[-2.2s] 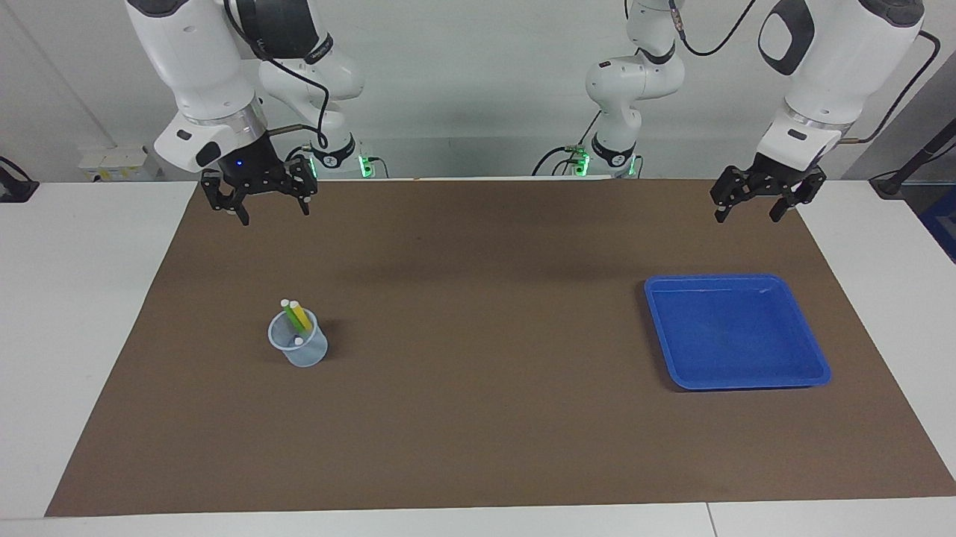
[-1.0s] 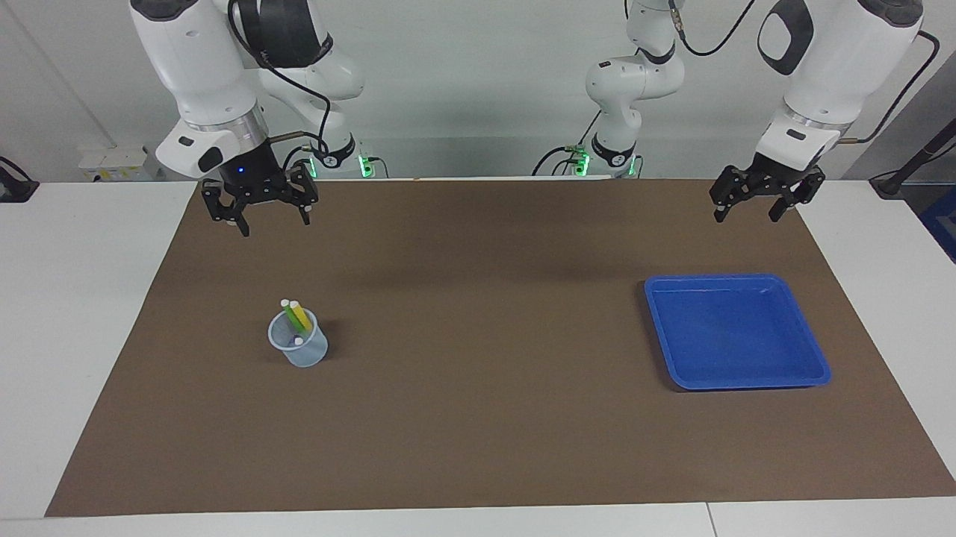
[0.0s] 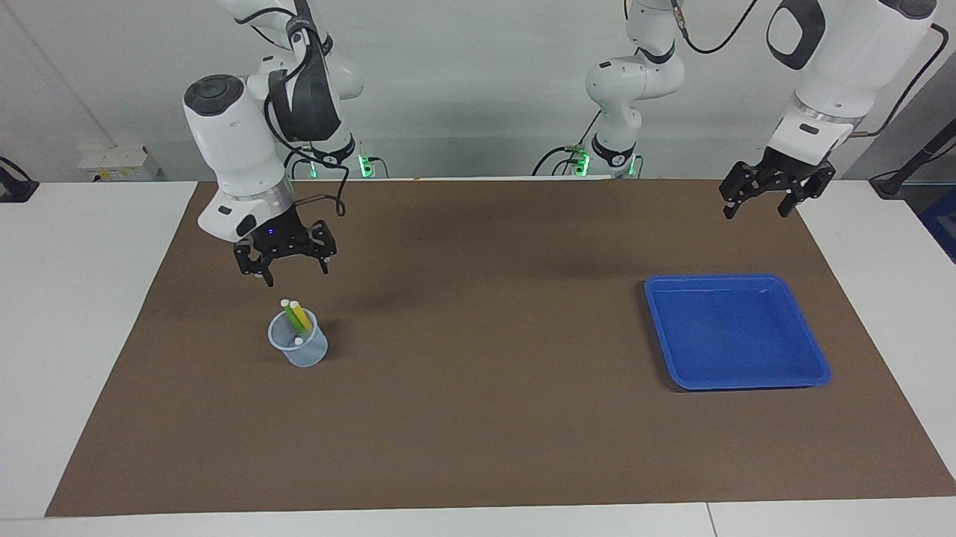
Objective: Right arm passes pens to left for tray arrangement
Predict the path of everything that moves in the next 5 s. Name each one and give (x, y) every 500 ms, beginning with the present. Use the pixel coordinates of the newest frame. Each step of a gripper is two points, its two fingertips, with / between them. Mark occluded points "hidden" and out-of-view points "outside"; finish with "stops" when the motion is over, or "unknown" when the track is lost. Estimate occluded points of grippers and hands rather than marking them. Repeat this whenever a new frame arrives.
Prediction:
robot's right gripper: (274, 286)/(324, 274) (277, 293)/(326, 281) (285, 299)/(332, 287) (287, 303)/(333, 292) (286, 305)/(332, 295) (288, 308)/(333, 297) (291, 308)/(335, 298) (288, 314)/(325, 304) (285, 322)/(316, 312) stops

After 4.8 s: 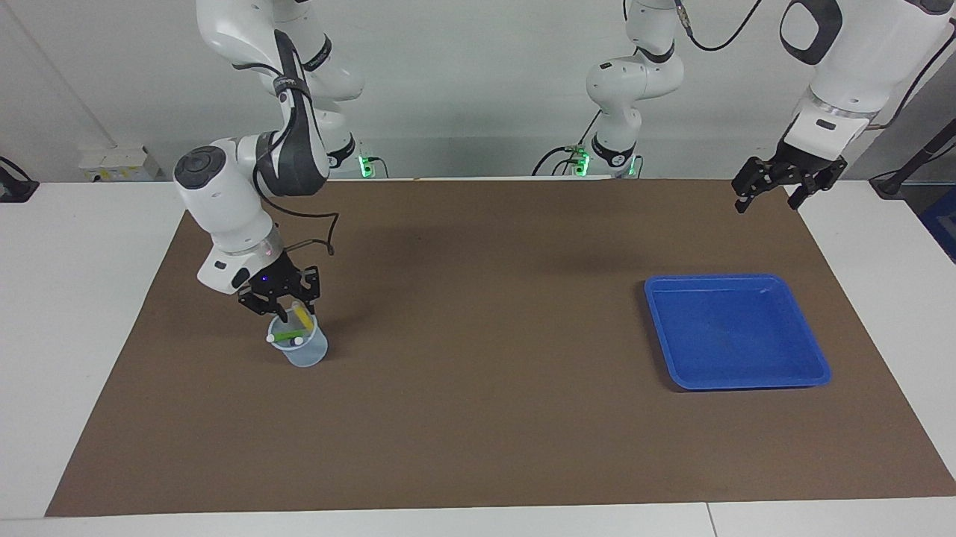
yellow pen: (308, 324) (308, 324) (307, 324) (304, 322) (300, 315) (299, 298) (313, 272) (355, 258) (430, 243) (489, 232) (530, 223)
robot's left gripper: (743, 209)/(792, 205) (743, 209)/(793, 205) (743, 209)/(793, 205) (743, 209)/(793, 205) (743, 209)/(793, 205) (743, 208)/(792, 205) (742, 209)/(791, 205) (717, 205)/(750, 190) (683, 202)/(693, 177) (670, 208)/(658, 176) (642, 219)/(622, 183)
robot's right gripper: (286, 319)/(311, 312) (288, 319)/(312, 312) (293, 318)/(301, 315) (292, 318)/(300, 315) (291, 312)/(299, 309) (277, 299)/(286, 294) (304, 267)/(313, 262) (348, 253)/(357, 249) (414, 239)/(422, 236) (468, 224)/(476, 222) (512, 214)/(520, 213)

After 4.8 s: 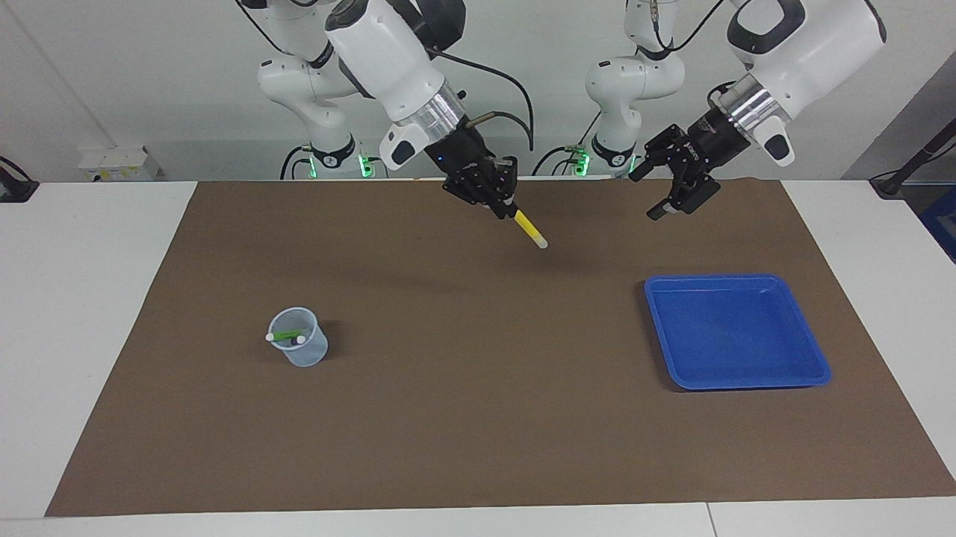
yellow pen: (524, 224) (542, 221) (560, 217) (568, 215) (567, 215) (566, 215) (566, 215) (590, 212) (623, 213) (662, 223) (685, 246)
robot's left gripper: (653, 215)/(635, 180) (628, 229)/(606, 195) (600, 237)/(581, 206) (574, 232)/(561, 206) (575, 233)/(565, 212) (568, 225)/(565, 219) (568, 225)/(565, 219) (603, 223)/(602, 218) (638, 226)/(641, 222) (658, 228)/(666, 227) (682, 257)/(691, 258)
robot's right gripper: (502, 216)/(510, 215) (531, 209)/(539, 208) (546, 205)/(554, 204) (546, 205)/(554, 204) (546, 205)/(553, 204) (544, 207)/(552, 206) (537, 207)/(557, 204) (462, 223)/(508, 212) (363, 263)/(412, 244) (307, 303)/(355, 282) (294, 340)/(339, 319)

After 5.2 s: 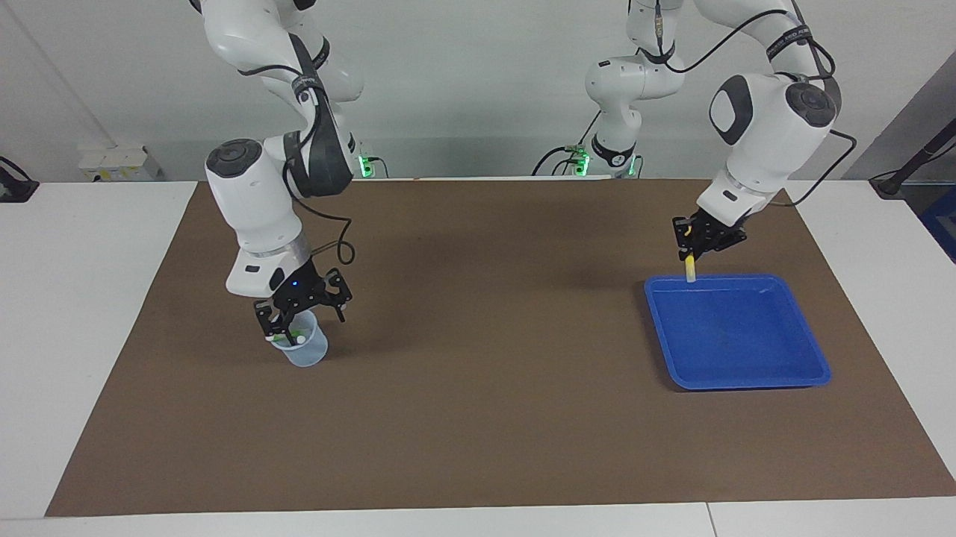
yellow pen: (689, 255) (748, 289) (763, 314) (769, 320) (773, 326) (773, 328) stops
purple pen: (297, 340) (297, 340) (297, 340) (297, 340) (297, 340) (297, 341) (297, 340) (310, 322) (342, 289) (374, 256) (449, 238)
robot's left gripper: (706, 272)/(714, 272) (748, 293)/(756, 293) (759, 322)/(767, 322) (771, 329)/(778, 328) (774, 336)/(781, 335) (774, 338)/(781, 337) (769, 339)/(780, 338) (758, 337)/(796, 334) (762, 337)/(800, 333) (785, 340)/(826, 336) (788, 332)/(822, 322)
robot's right gripper: (295, 351)/(338, 331) (289, 360)/(327, 341) (287, 354)/(316, 339) (285, 351)/(311, 338) (290, 350)/(310, 340) (293, 348)/(307, 342) (297, 347)/(305, 343) (292, 337)/(301, 332) (303, 297)/(313, 291) (374, 262)/(383, 258) (432, 244)/(442, 240)

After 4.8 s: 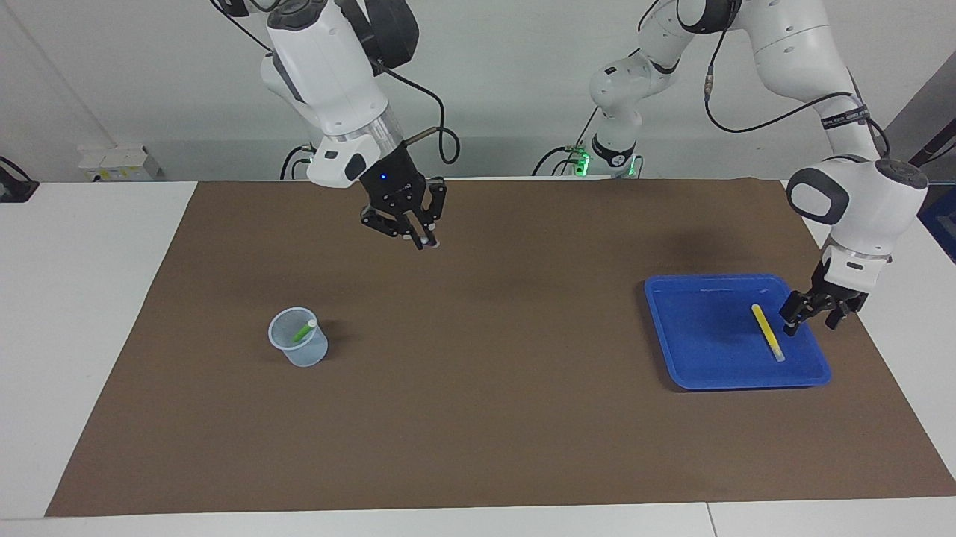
purple pen: (429, 243) (491, 229) (529, 217) (554, 209) (570, 206) (578, 203) stops
robot's left gripper: (793, 334)/(832, 327) (761, 325)/(781, 308) (715, 312)/(711, 283) (698, 292)/(681, 255) (683, 256)/(662, 219) (653, 238)/(632, 200) (629, 212)/(610, 174) (608, 223)/(588, 188) (599, 218)/(582, 188) (590, 219)/(576, 195) (586, 215)/(581, 207)
robot's right gripper: (419, 247)/(428, 243) (471, 234)/(480, 232) (512, 220)/(520, 219) (537, 213)/(545, 212) (552, 210)/(560, 209) stops

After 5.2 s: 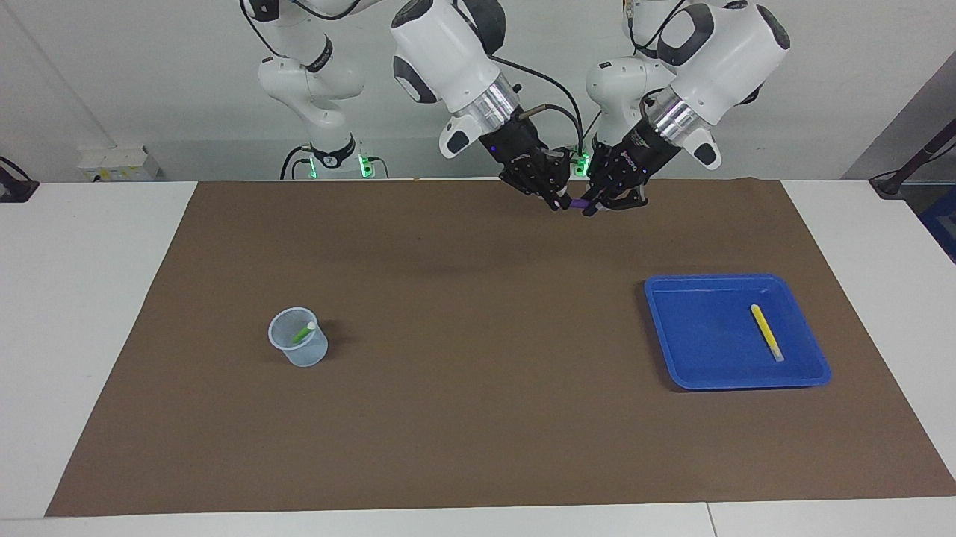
purple pen: (581, 204) (586, 205) (609, 212) (644, 227) (671, 255) (700, 296) (724, 325) stops
robot's left gripper: (586, 215)/(582, 207) (587, 214)/(583, 207) (609, 224)/(609, 219) (650, 240)/(654, 237) (669, 265)/(675, 263) (700, 306)/(708, 305) (721, 334)/(730, 334) stops
robot's right gripper: (559, 208)/(567, 207) (542, 213)/(568, 210) (474, 241)/(512, 233) (407, 263)/(454, 242) (330, 301)/(378, 281) (315, 333)/(360, 314) (295, 345)/(334, 327) (299, 346)/(330, 332) (301, 345)/(321, 336) (304, 344)/(317, 337) (309, 341)/(310, 341)

